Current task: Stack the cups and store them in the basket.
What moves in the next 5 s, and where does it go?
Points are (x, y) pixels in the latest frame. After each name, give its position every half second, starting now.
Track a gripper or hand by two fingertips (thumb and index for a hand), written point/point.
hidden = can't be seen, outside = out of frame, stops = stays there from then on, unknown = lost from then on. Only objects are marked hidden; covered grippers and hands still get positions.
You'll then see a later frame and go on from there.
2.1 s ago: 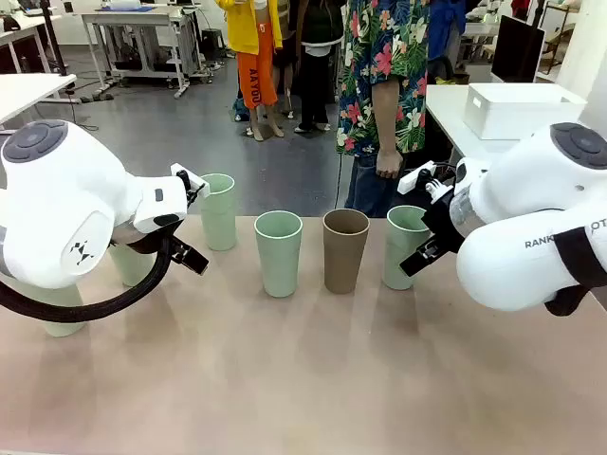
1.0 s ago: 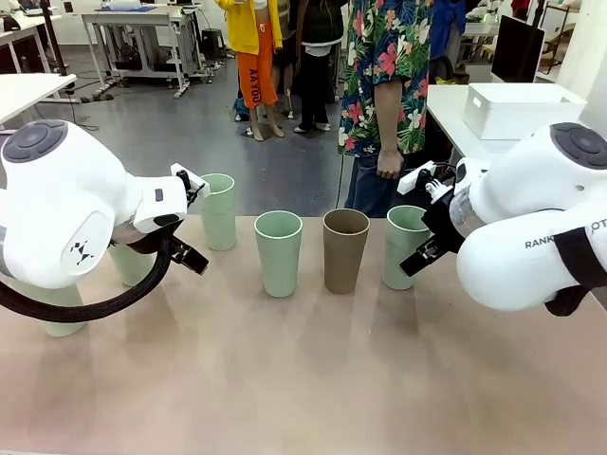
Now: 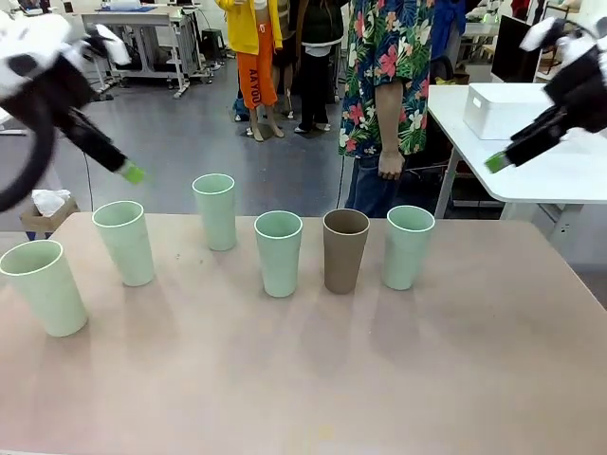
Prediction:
hand on the left: (384, 175)/(396, 177) (384, 175)/(396, 177) (384, 175)/(396, 177) (384, 175)/(396, 177) (383, 175)/(395, 177) (382, 175)/(395, 177) (390, 174)/(393, 176) (374, 171)/(367, 173) (335, 175)/(328, 176) (298, 189)/(291, 189) (269, 198)/(262, 200)
robot's left gripper: (132, 178)/(115, 156) (32, 154)/(38, 132) (4, 148)/(17, 125) (15, 155)/(29, 133) stops
robot's right gripper: (518, 145)/(494, 166) (578, 139)/(568, 160) (601, 136)/(596, 155) (604, 139)/(601, 157) stops

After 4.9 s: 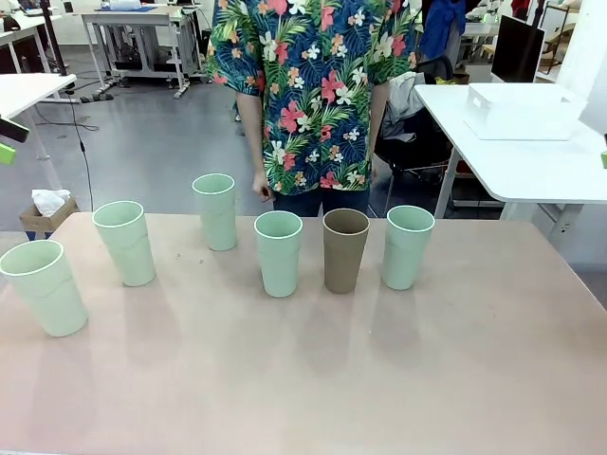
hand on the right: (370, 178)/(373, 181) (368, 191)/(372, 193) (366, 191)/(370, 194) (367, 192)/(371, 195) (369, 193)/(373, 195) (371, 193)/(374, 195) (375, 192)/(378, 195) stops
robot's left gripper: (14, 158)/(28, 136) (14, 158)/(28, 136) (14, 158)/(28, 136) (14, 158)/(28, 136) (14, 158)/(28, 136) (14, 158)/(28, 136) outside/(9, 140) outside outside outside outside
robot's right gripper: (605, 143)/(602, 160) (605, 143)/(602, 160) (605, 143)/(602, 160) (605, 143)/(602, 160) (605, 143)/(602, 160) (605, 143)/(602, 160) (558, 148)/(559, 165) (496, 175)/(506, 193) (480, 194)/(488, 212) (479, 195)/(486, 214) (467, 206)/(474, 225)

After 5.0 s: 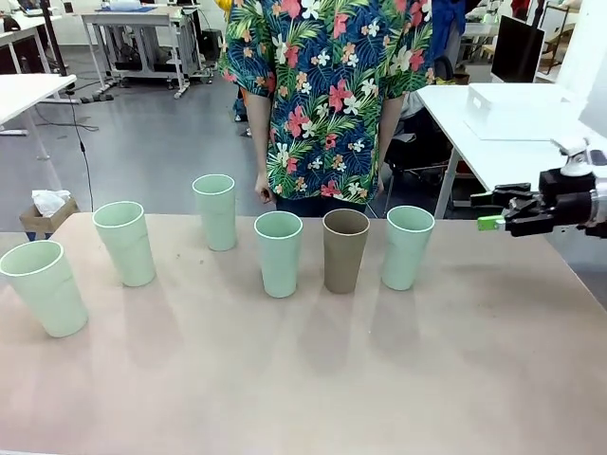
robot's left gripper: outside outside outside/(15, 238) outside/(27, 247) (11, 289)/(40, 255) (19, 297)/(47, 262) (21, 310)/(49, 274) (31, 317)/(59, 281) (39, 314)/(65, 280) (50, 311)/(76, 278) (53, 314)/(79, 281)
robot's right gripper: (467, 206)/(474, 225) (437, 229)/(446, 252) (433, 227)/(443, 249) (430, 228)/(439, 250) (427, 231)/(435, 253) (418, 234)/(424, 256) (414, 237)/(419, 258) (413, 238)/(417, 259) (409, 241)/(414, 261) (401, 244)/(404, 263) (396, 243)/(399, 263)

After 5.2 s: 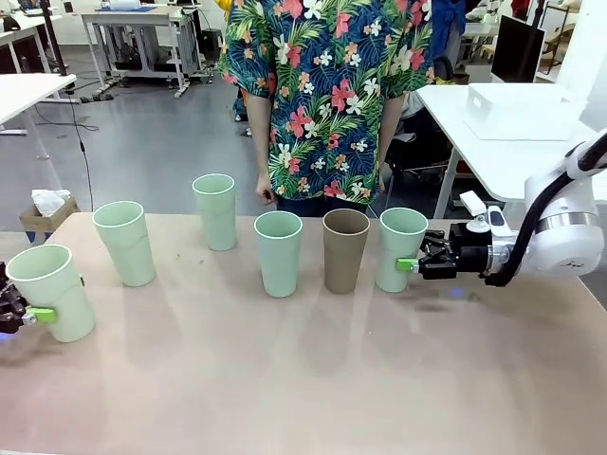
light green cup: (53, 292) (57, 291) (58, 291) (58, 291) (58, 290) (58, 290) (58, 289) (48, 268) (42, 238) (78, 231) (115, 224)
light green cup: (399, 249) (396, 250) (394, 251) (393, 250) (392, 250) (392, 250) (392, 250) (407, 231) (432, 206) (457, 206) (482, 207)
robot's left gripper: (55, 316)/(82, 282) (61, 315)/(87, 282) (64, 314)/(88, 281) (63, 308)/(85, 277) (74, 302)/(86, 284) (64, 308)/(85, 279) (64, 306)/(86, 278) (60, 301)/(83, 273) (39, 246)/(63, 218) (73, 219)/(97, 188) (124, 239)/(150, 206)
robot's right gripper: (392, 244)/(395, 263) (384, 245)/(387, 264) (379, 247)/(382, 266) (377, 248)/(380, 265) (372, 252)/(373, 261) (375, 248)/(378, 265) (375, 248)/(378, 265) (380, 238)/(382, 255) (415, 196)/(416, 214) (451, 185)/(453, 203) (465, 200)/(468, 220)

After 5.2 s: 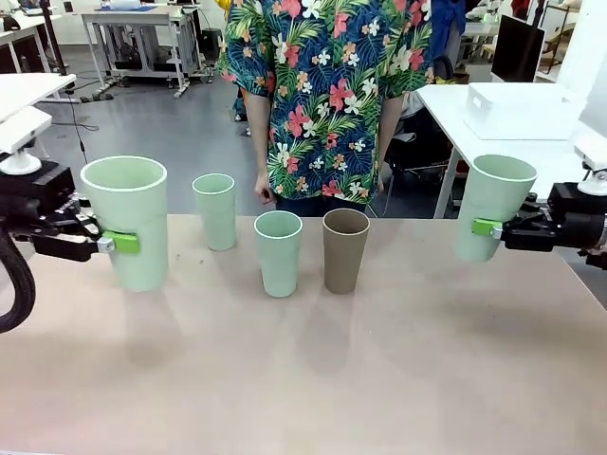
light green cup: (130, 221) (143, 226) (145, 227) (145, 228) (117, 236) stops
light green cup: (216, 211) (216, 211) (216, 211) (216, 211) (216, 211) (216, 211) (216, 211) (216, 211) (216, 211) (219, 211) (192, 158)
brown cup: (344, 250) (344, 250) (344, 250) (344, 250) (344, 250) (344, 250) (344, 250) (344, 250) (344, 250) (346, 250) (404, 197)
light green cup: (492, 207) (499, 216) stops
hand on the left: (270, 201)/(265, 204) (269, 201)/(264, 204) (269, 201)/(264, 204) (270, 202)/(265, 205) (271, 202)/(266, 205) (271, 202)/(266, 205) (260, 186)/(238, 185) (248, 171)/(210, 165) (247, 175)/(193, 161) (243, 188)/(195, 173) (219, 142)/(161, 125)
hand on the right: (377, 192)/(379, 195) (377, 192)/(379, 195) (377, 192)/(379, 195) (377, 192)/(380, 195) (379, 192)/(382, 195) (379, 192)/(382, 195) (380, 187)/(388, 194) (381, 182)/(394, 192) (342, 179)/(391, 191) (340, 200)/(376, 219) (387, 157)/(434, 157)
robot's left gripper: (140, 243)/(165, 211) (154, 248)/(177, 216) (155, 251)/(178, 219) (155, 251)/(178, 219) (128, 255)/(151, 225) stops
robot's right gripper: (466, 205)/(469, 225) (474, 215)/(477, 233) stops

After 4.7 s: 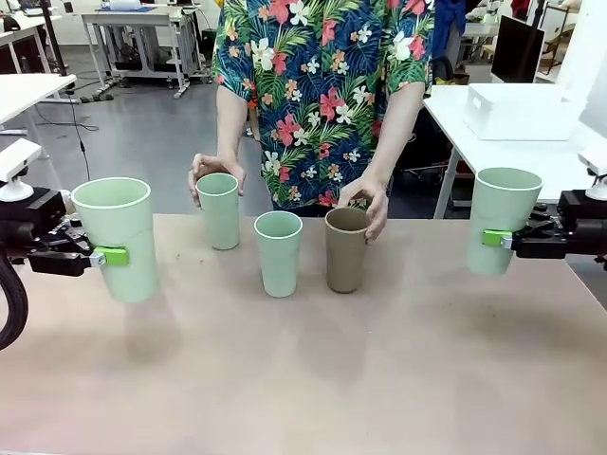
light green cup: hidden hidden hidden hidden hidden hidden hidden hidden hidden (85, 72) (97, 136)
light green cup: (220, 210) (173, 124) (131, 68) (109, 136) (112, 192) (112, 203) stops
light green cup: (279, 253) (279, 253) (279, 253) (279, 253) (279, 253) (279, 253) (279, 253) (331, 216) (419, 153) (506, 90) (522, 122)
brown cup: (346, 249) (443, 161) (519, 100) (513, 142) (508, 183) (507, 191) stops
hand on the left: (241, 193)/(195, 177) (205, 108)/(137, 89) (173, 52)/(88, 23) (155, 112)/(71, 42) (152, 164)/(67, 118) (152, 185)/(85, 159) (152, 198)/(109, 191) (147, 165)/(100, 160) (139, 99)/(68, 87) (132, 34)/(37, 15) (141, 91)/(42, 36)
hand on the right: (339, 209)/(370, 230) (420, 123)/(476, 108) (484, 63)/(561, 17) (481, 104)/(560, 52) (478, 145)/(555, 105) (404, 174)/(457, 156) (312, 200)/(335, 206) (320, 176)/(346, 179) (395, 118)/(446, 100) (470, 61)/(545, 21) (487, 86)/(575, 40)

